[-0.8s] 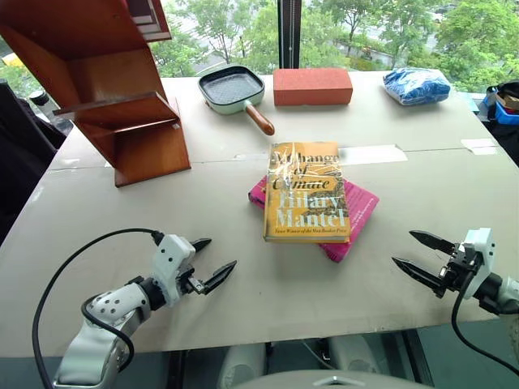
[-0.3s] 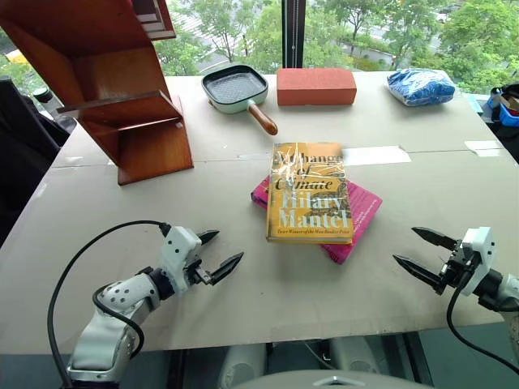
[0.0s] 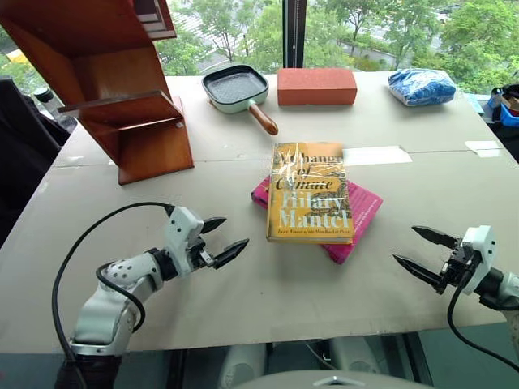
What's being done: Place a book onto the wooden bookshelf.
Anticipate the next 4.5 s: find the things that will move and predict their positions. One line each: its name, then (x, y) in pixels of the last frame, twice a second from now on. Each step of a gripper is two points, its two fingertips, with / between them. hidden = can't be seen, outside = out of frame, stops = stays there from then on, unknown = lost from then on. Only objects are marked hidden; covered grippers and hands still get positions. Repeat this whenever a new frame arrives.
yellow hardcover book: (309, 192) (309, 192) (313, 192) (318, 141) (261, 111) (190, 90) (118, 69) (113, 76) (115, 78) (112, 82)
left gripper: (227, 219)/(249, 239) (264, 221)/(277, 224) (284, 223)/(292, 215) (290, 192)/(295, 185) (233, 155)/(235, 146) (162, 120)/(160, 106) (91, 84)/(84, 66) (84, 92)/(71, 65) (78, 96)/(45, 60) (169, 174)/(185, 178)
right gripper: (411, 227)/(392, 254) (406, 224)/(393, 265) (416, 222)/(401, 267) (426, 208)/(409, 251) (411, 176)/(392, 216) (390, 140)/(369, 177) (368, 104)/(345, 138) (370, 103)/(345, 137) (383, 118)/(358, 150) (408, 174)/(382, 200)

